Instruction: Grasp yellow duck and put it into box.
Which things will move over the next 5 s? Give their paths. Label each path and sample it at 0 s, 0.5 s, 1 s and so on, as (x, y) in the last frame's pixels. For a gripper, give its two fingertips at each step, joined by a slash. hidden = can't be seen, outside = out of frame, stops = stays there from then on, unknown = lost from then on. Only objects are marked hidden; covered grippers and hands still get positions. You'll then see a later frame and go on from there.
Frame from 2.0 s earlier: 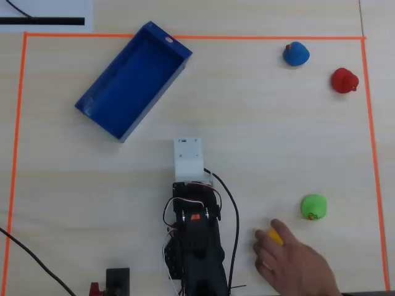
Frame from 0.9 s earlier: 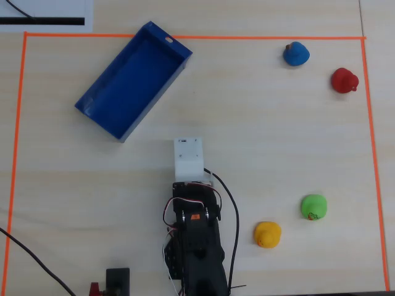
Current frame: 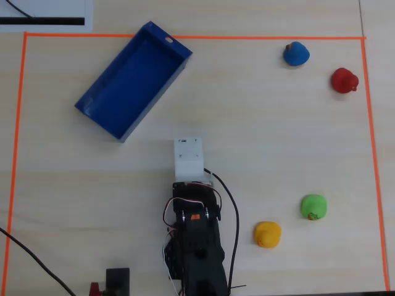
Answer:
gripper: (191, 183)/(186, 183) (191, 183)/(186, 183) (191, 183)/(186, 183) (189, 148)/(189, 148) (250, 105)/(250, 105) (339, 163)/(339, 163) (285, 218)/(285, 218) (302, 246)/(302, 246) (273, 246)/(273, 245) (266, 254)/(271, 235) (255, 252)/(260, 232)

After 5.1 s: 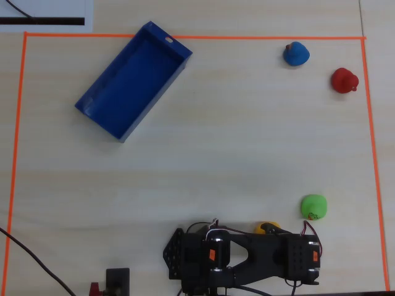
yellow rubber duck: (267, 234) (267, 234) (268, 236) (279, 228) (291, 165) (207, 119) (123, 73) hidden (130, 90) stops
gripper: (257, 251)/(261, 232) (263, 250)/(267, 232) (262, 250)/(264, 241) (280, 244)/(280, 240) (284, 159)/(282, 156) (176, 113)/(172, 111) (131, 79)/(128, 78) (141, 80)/(129, 77) (175, 64)/(174, 64) (191, 161)/(191, 161) (188, 179)/(188, 179)

